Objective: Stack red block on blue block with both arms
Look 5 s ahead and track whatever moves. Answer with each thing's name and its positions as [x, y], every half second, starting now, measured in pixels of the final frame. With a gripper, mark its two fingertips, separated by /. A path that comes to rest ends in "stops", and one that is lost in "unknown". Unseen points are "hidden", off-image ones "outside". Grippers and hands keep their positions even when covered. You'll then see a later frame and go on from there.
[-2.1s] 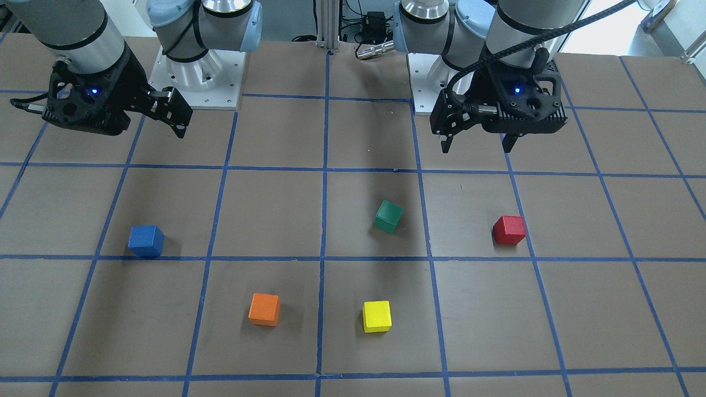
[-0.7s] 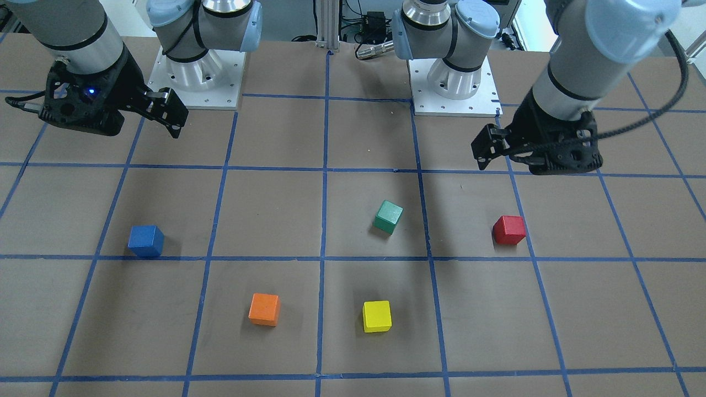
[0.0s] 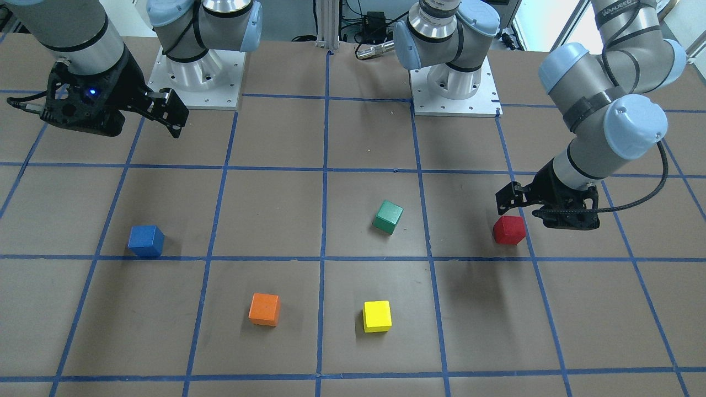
red block: [509, 229] [510, 231] [511, 232] [503, 233] [441, 231] [379, 229] [346, 233] [335, 242] [323, 251] stops
robot's left gripper: [539, 213]/[500, 211] [537, 225]/[500, 222] [528, 235]/[499, 230] [524, 239]/[501, 235] [486, 249]/[460, 245] [388, 241]/[363, 239] [341, 242]/[317, 241] [334, 249]/[310, 248] [339, 252]/[306, 252] [364, 253]/[321, 251] [436, 221]/[389, 213]

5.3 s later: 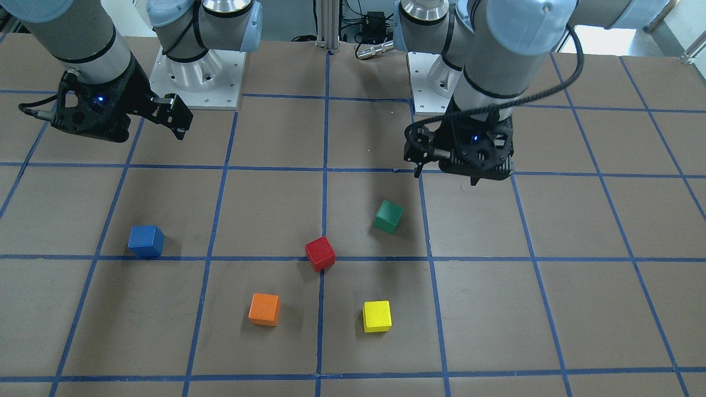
red block: [320, 254] [320, 254] [320, 254] [320, 254] [320, 254] [320, 254] [320, 254] [321, 254] [322, 255] [312, 249] [288, 237]
robot's left gripper: [469, 183]/[418, 176] [494, 143]/[438, 135] [499, 146]/[443, 138] [515, 146]/[459, 143] stops
robot's right gripper: [181, 135]/[131, 126] [182, 136]/[131, 127] [185, 142]/[135, 133] [215, 176]/[164, 171] [277, 206]/[229, 206] [319, 221]/[276, 227] [337, 232]/[296, 242] [338, 236]/[300, 251] [336, 237]/[300, 251] [330, 243]/[309, 251] [310, 230]/[287, 237]

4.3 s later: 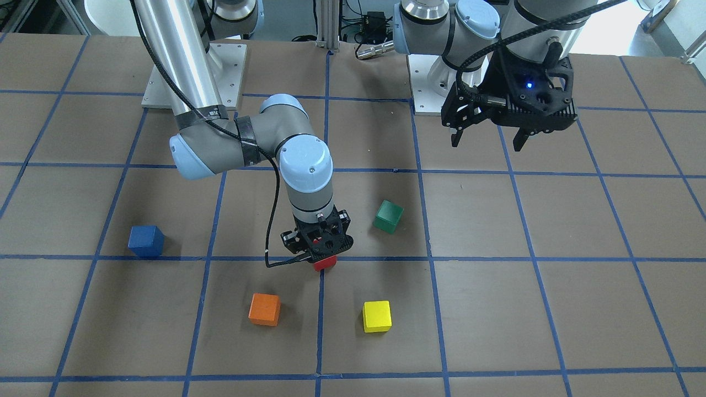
red block: [322, 255] [298, 243] [268, 232] [220, 224] [173, 217] [144, 215] [140, 219] [135, 223] stops
robot's right gripper: [332, 242]/[307, 252] [326, 240]/[304, 248] [271, 214]/[245, 219] [216, 199]/[189, 202] [179, 203]/[153, 207] [156, 208]/[131, 213] [153, 212]/[127, 217] [152, 217]/[127, 220] stops

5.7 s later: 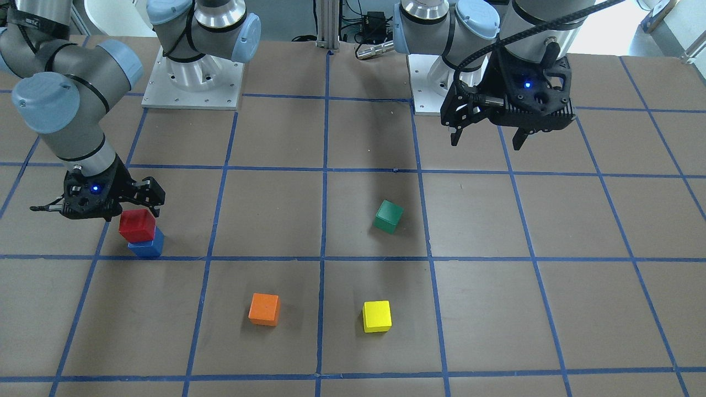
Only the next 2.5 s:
robot's right gripper: [156, 215]/[112, 219] [134, 194]/[86, 195] [120, 149]/[67, 146] [167, 138]/[114, 133] [192, 133]/[140, 131] [194, 133]/[141, 130]

